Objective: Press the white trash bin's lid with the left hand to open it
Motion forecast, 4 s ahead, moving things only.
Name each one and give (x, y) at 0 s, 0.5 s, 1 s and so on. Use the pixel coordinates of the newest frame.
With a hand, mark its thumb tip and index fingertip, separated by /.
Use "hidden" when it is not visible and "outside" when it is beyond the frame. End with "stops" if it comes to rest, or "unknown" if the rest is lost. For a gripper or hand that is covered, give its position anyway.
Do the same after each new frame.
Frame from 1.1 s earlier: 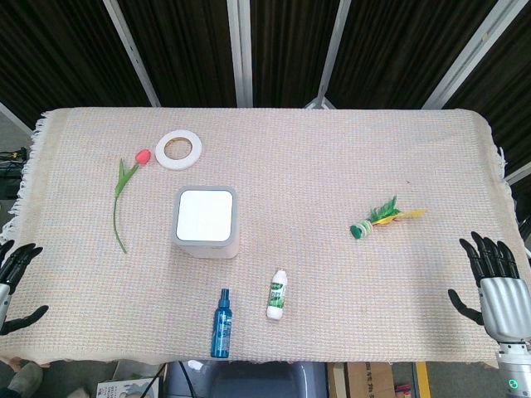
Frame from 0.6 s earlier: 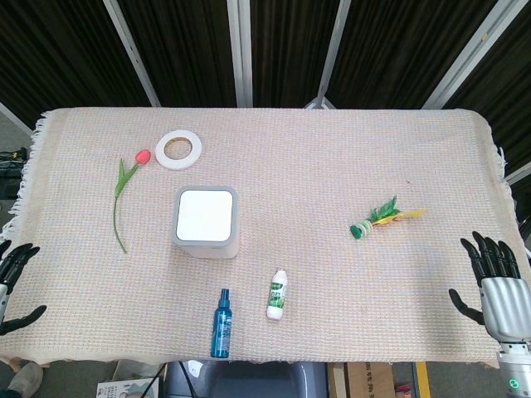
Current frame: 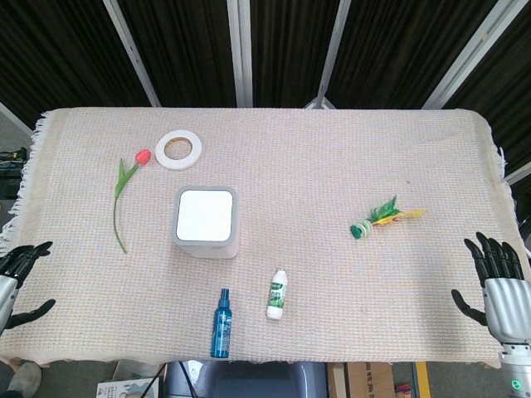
left hand: (55, 301)/(52, 243) (108, 270)/(130, 235) (143, 268)/(169, 237) (165, 265)/(192, 233) (174, 261)/(201, 231) (180, 260)/(207, 231) (178, 258)/(205, 222) (138, 265)/(156, 214) (78, 283)/(84, 222)
right hand: (453, 290)/(465, 240) (445, 293)/(454, 242) (441, 292)/(449, 242) (438, 292)/(445, 242) (436, 291)/(442, 241) (437, 290)/(444, 241) (437, 290)/(444, 240) (436, 291)/(442, 241) (435, 291)/(440, 242)

